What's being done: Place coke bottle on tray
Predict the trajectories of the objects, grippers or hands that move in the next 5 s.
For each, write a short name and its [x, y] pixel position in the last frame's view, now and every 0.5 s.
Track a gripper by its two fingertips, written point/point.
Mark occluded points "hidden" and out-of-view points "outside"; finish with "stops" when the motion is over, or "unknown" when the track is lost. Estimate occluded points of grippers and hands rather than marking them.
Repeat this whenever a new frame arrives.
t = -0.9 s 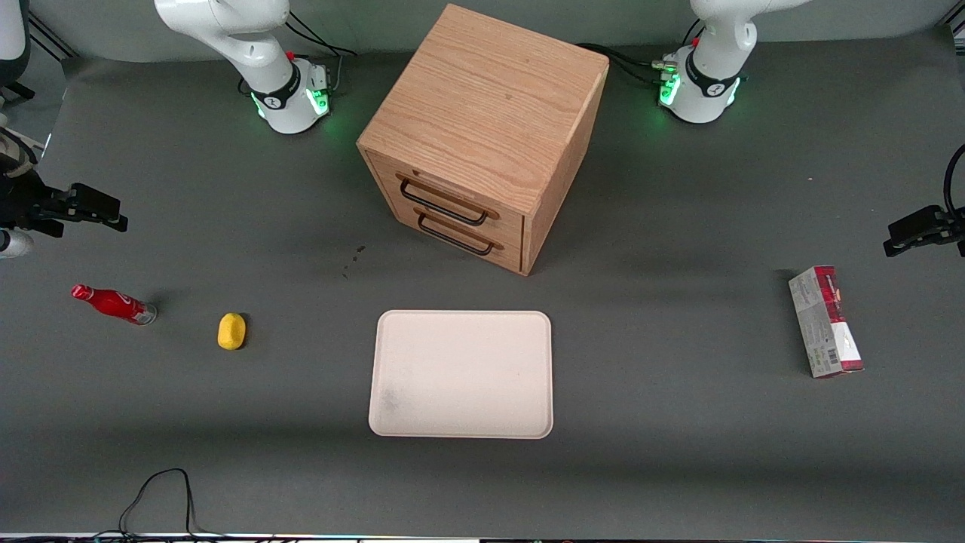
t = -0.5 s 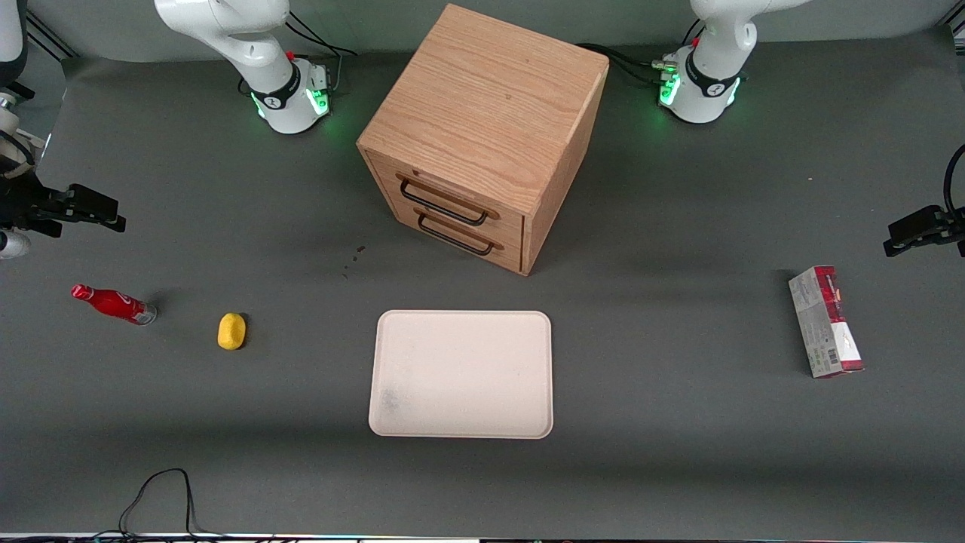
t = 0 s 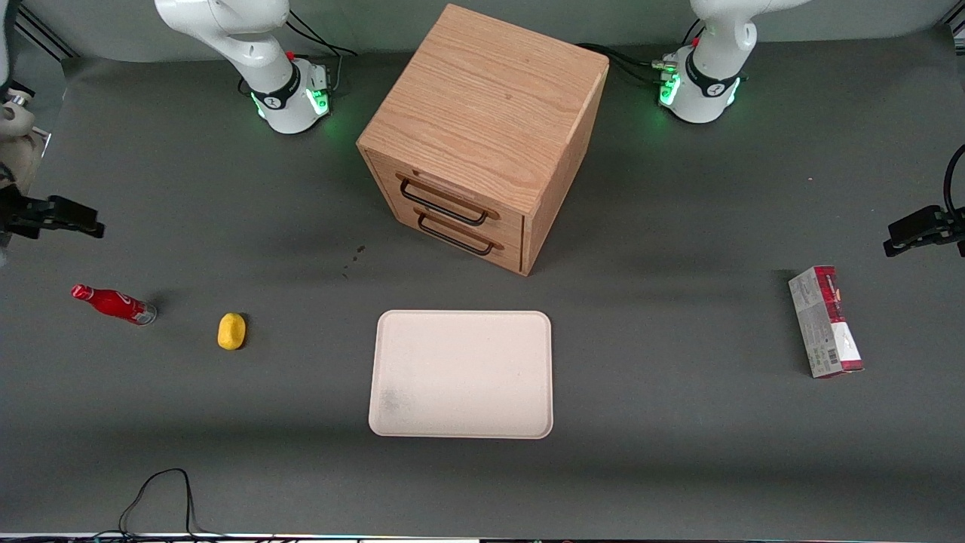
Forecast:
red coke bottle: [115, 305] [115, 305] [115, 305] [115, 305] [115, 305] [115, 305] [115, 305] [115, 305] [106, 305] [39, 278] [25, 258]
gripper: [40, 233]/[99, 233] outside outside [4, 276]/[49, 275] [47, 282]/[89, 280] [65, 292]/[107, 289] [69, 294]/[107, 291] [87, 297]/[101, 296] [74, 297]/[89, 296] outside outside

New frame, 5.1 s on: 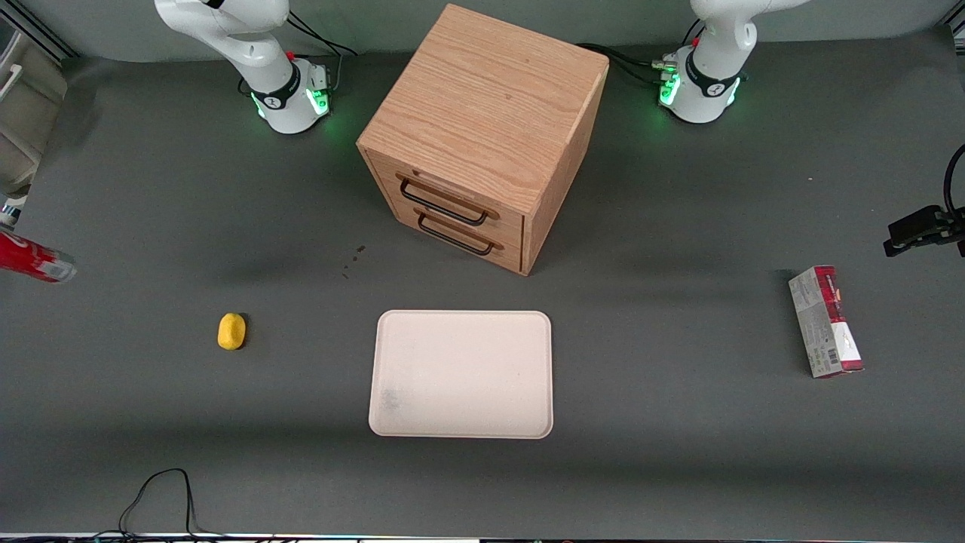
red coke bottle: [24, 256] [179, 296] [324, 315] [368, 343] [383, 380] [392, 395] stops
gripper: outside [151, 297]/[171, 288] [316, 299]/[335, 292] [344, 334]/[362, 327] [366, 378]/[383, 372] [377, 389]/[392, 383] [374, 392]/[398, 383] [340, 369]/[389, 351] [252, 293]/[312, 277] [148, 258]/[209, 250] [96, 230]/[154, 230]

